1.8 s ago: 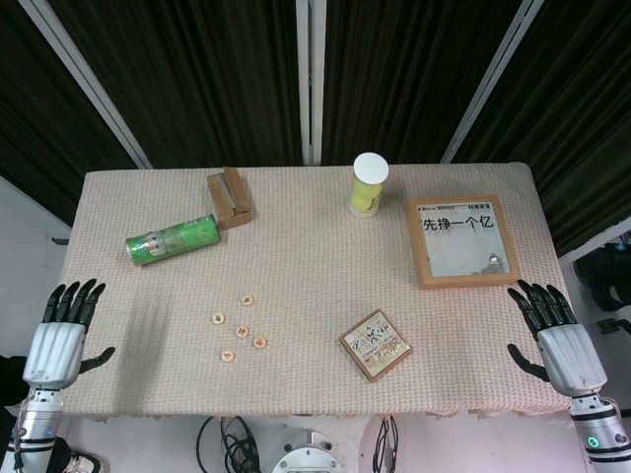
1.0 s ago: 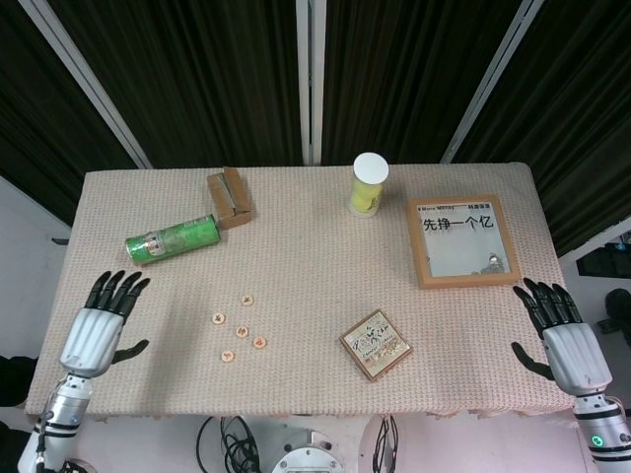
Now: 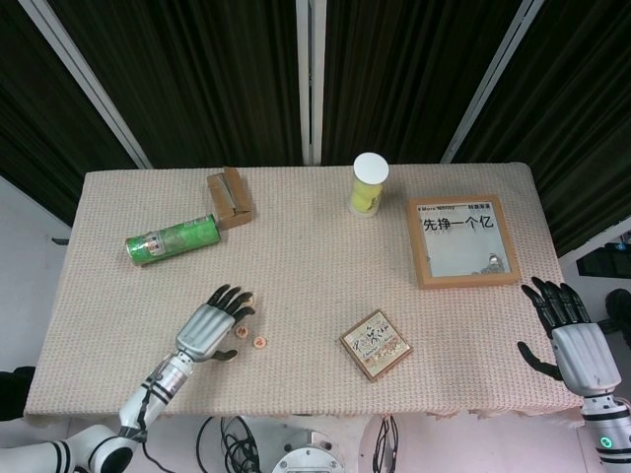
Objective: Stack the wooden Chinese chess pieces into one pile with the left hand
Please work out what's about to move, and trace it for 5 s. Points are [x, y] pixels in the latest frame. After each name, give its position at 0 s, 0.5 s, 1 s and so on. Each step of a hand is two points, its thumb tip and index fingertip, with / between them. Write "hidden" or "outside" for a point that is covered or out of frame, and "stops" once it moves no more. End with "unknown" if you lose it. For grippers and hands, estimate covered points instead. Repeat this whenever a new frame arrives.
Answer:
round wooden chess piece: [242, 332] [242, 332] [242, 332] [241, 332] [233, 326] [221, 319] stops
left robot hand: [237, 352]/[254, 311] [237, 345]/[251, 316] [238, 339]/[247, 320] [239, 337]/[244, 324] [231, 333]/[235, 319] [219, 326]/[223, 312] [216, 325]/[220, 311] [215, 325]/[219, 311] [214, 324]/[219, 310] [214, 323]/[220, 306] [216, 322]/[224, 303]

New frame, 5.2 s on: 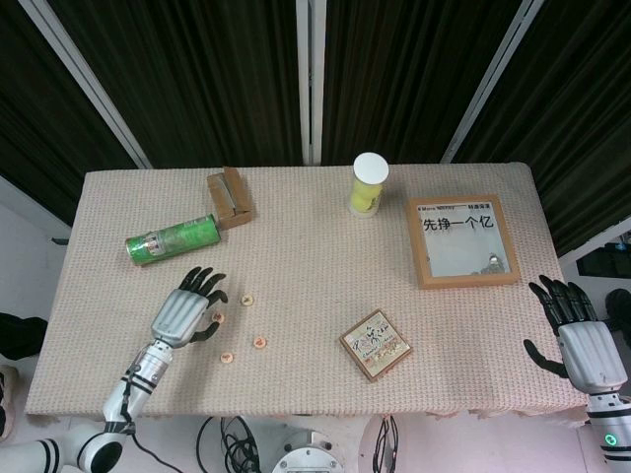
round wooden chess piece: [259, 342] [259, 342] [259, 342] [259, 342] [259, 342] [256, 341] [241, 332] [216, 320] stops
left robot hand: [218, 322]/[226, 302] [255, 354]/[266, 333] [254, 349]/[264, 329] [254, 349]/[261, 332] [256, 349]/[261, 335] [254, 346]/[258, 333] [239, 338]/[243, 324] [214, 327]/[216, 313] [212, 325]/[215, 311] [216, 324]/[219, 310] [215, 324]/[220, 306]
right robot hand: [525, 340]/[529, 283] [530, 340]/[537, 282] stops

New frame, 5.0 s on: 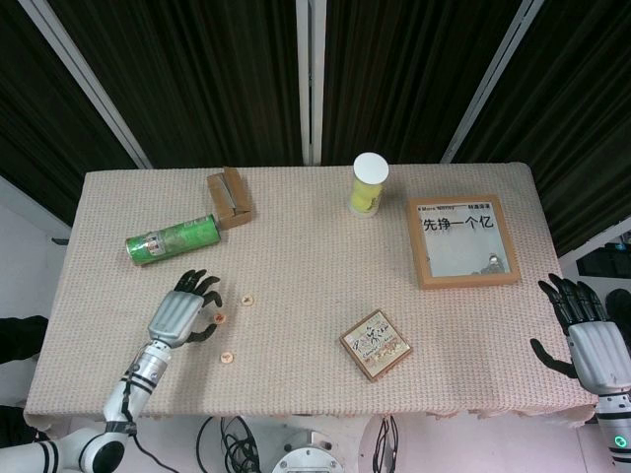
round wooden chess piece: [227, 357] [227, 357] [227, 357] [227, 356] [227, 356] [226, 356] [220, 344] [215, 324] [216, 317] stops
left robot hand: [215, 324]/[220, 306] [220, 359]/[229, 341] [225, 362]/[234, 347] [217, 365]/[227, 348] [224, 362]/[231, 348] [224, 362]/[230, 349] [220, 350]/[224, 337] [215, 331]/[218, 317] [216, 324]/[219, 310] stops

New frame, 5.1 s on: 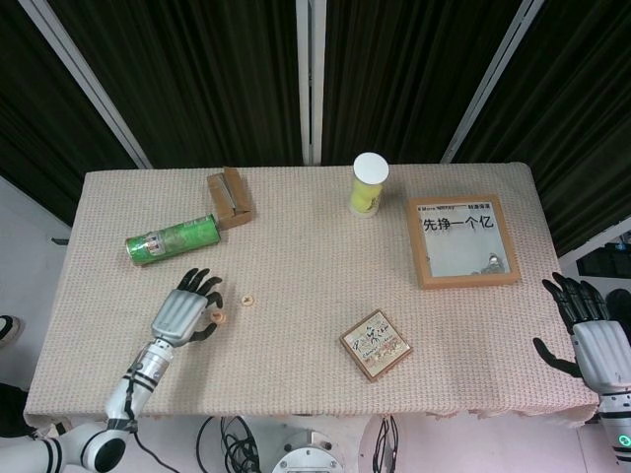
left robot hand: [216, 323]/[220, 307] [228, 330]/[238, 292] [234, 325]/[243, 287] [232, 323]/[240, 285] [228, 322]/[236, 284] [225, 321]/[233, 283] [225, 328]/[231, 295] [213, 331]/[217, 300] [211, 334]/[214, 305] [211, 337]/[214, 309] [222, 331]/[228, 298]

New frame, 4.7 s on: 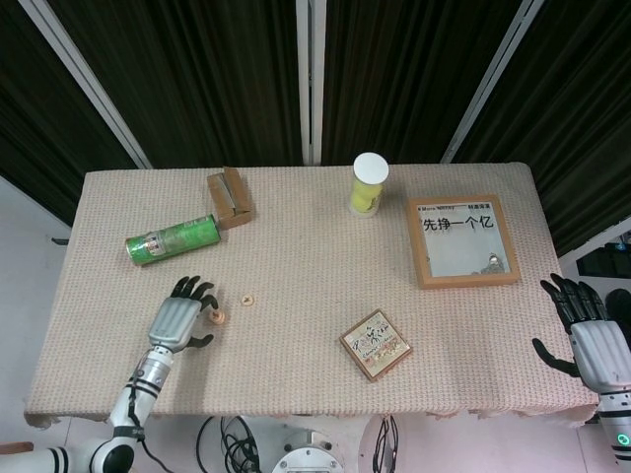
round wooden chess piece: [246, 300] [246, 300] [246, 300] [246, 300] [246, 300] [244, 301] [230, 305] [211, 317] stops
left robot hand: [213, 336]/[216, 308] [229, 327]/[236, 291] [244, 321]/[246, 289] [246, 314]/[248, 288] [248, 307]/[249, 289] [246, 308]/[246, 294] [232, 312]/[233, 298] [213, 324]/[213, 310] stops

